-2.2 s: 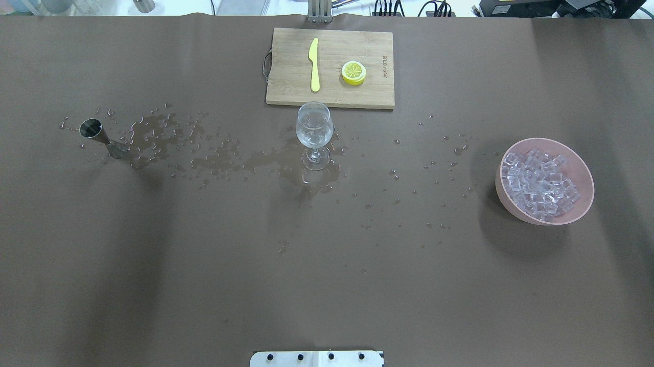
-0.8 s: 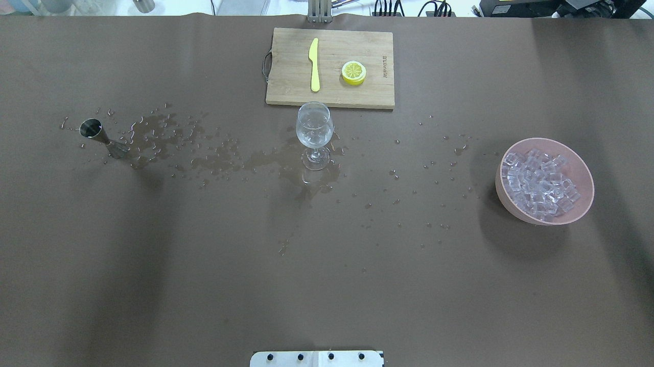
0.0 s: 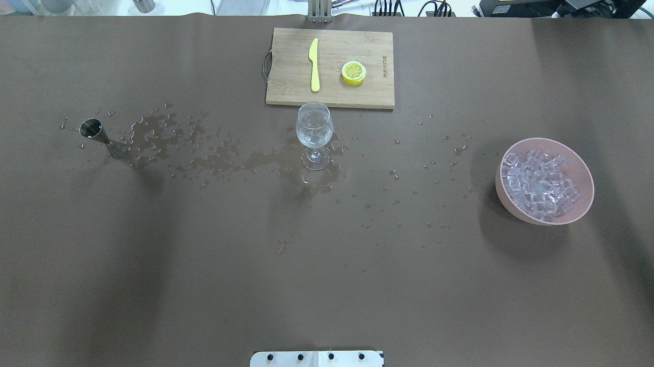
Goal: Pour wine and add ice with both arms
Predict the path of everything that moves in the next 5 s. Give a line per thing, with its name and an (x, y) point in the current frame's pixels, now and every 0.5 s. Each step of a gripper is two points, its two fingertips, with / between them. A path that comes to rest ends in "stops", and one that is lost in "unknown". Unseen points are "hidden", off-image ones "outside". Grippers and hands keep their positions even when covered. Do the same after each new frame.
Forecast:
robot's left gripper: outside outside outside outside outside outside outside/(23, 74) (20, 95)/(69, 82) (46, 104)/(91, 90) (58, 119)/(100, 105) (66, 131)/(106, 117)

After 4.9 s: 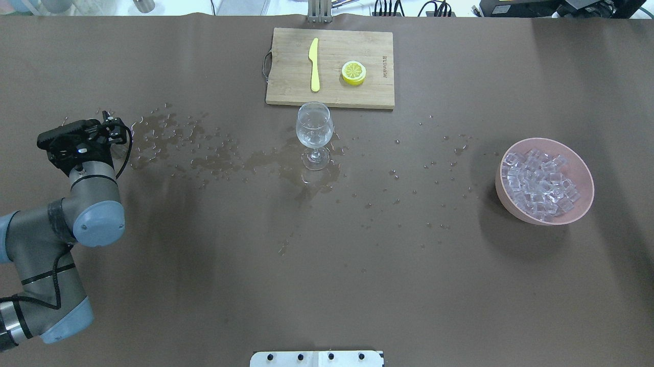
steel jigger: hidden hidden (104, 139) (104, 139) (102, 139) (103, 136) (103, 133) (104, 124) (107, 109) (112, 93) (137, 90)
robot's left gripper: (65, 129)/(106, 116) (75, 137)/(114, 123) (83, 135)/(117, 123) (89, 132)/(111, 125) (90, 132)/(109, 126) (94, 131)/(107, 126) (100, 128)/(108, 125) (105, 122)/(113, 119) (109, 98)/(118, 94) (109, 74)/(118, 71) (154, 77)/(164, 76)

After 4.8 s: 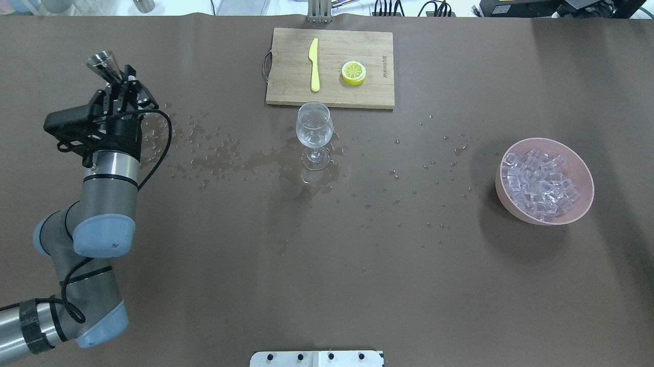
steel jigger: (120, 85) (158, 96) (210, 118) (264, 141) (269, 133) (278, 129) (282, 129) (286, 130) (289, 131) stops
robot's left gripper: (118, 68)/(127, 66) (198, 92)/(208, 93) (257, 117)/(265, 122) (276, 133)/(283, 140) (279, 127)/(286, 132) (290, 123)/(298, 128) (298, 122)/(306, 127) (297, 127)/(305, 132) (297, 127)/(304, 132) (300, 132)/(307, 137) (296, 134)/(304, 139)

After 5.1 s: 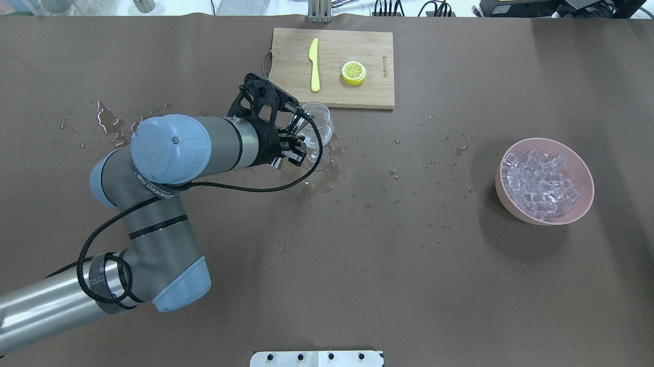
steel jigger: (289, 136) (289, 133) (290, 132) (292, 131) (290, 133) (289, 133) (289, 132) (285, 122) (260, 77) (208, 53) (162, 33)
robot's left gripper: (296, 134)/(303, 139) (294, 132)/(302, 137) (295, 132)/(303, 137) (294, 133)/(302, 138) (291, 134)/(299, 139) (290, 134)/(298, 140) (290, 134)/(298, 140) (288, 122)/(296, 128) (270, 83)/(279, 89) (223, 54)/(233, 57) (174, 29)/(184, 27)

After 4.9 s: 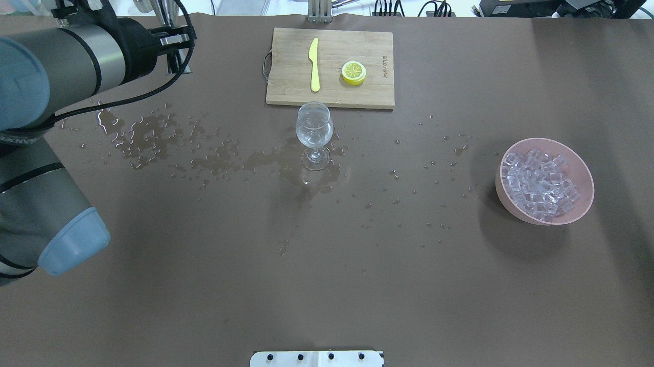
steel jigger: (172, 34) (115, 33) (65, 49) (44, 72) (41, 93) (47, 105) (51, 110) (65, 125) stops
robot's left gripper: (185, 32)/(195, 31) (123, 25)/(133, 21) (64, 39)/(74, 34) (34, 66)/(43, 61) (34, 89)/(43, 84) (39, 102)/(48, 97) (45, 107)/(53, 103) (40, 114)/(57, 105) (38, 119)/(62, 106) (39, 120)/(74, 103) (39, 114)/(80, 101)

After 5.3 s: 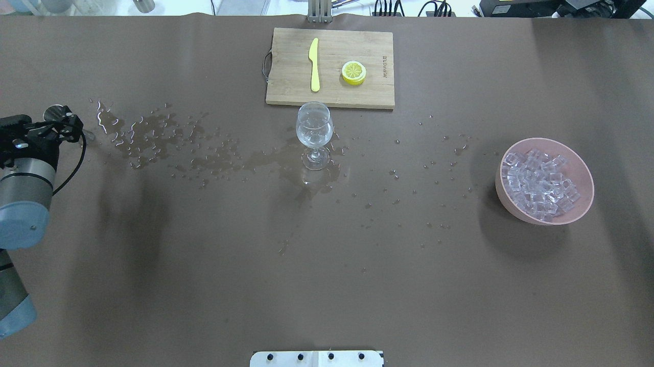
robot's left gripper: (23, 116)/(66, 107) (0, 121)/(48, 119) outside outside outside outside outside stops
robot's right gripper: outside outside outside outside outside outside outside outside outside outside (634, 125)/outside

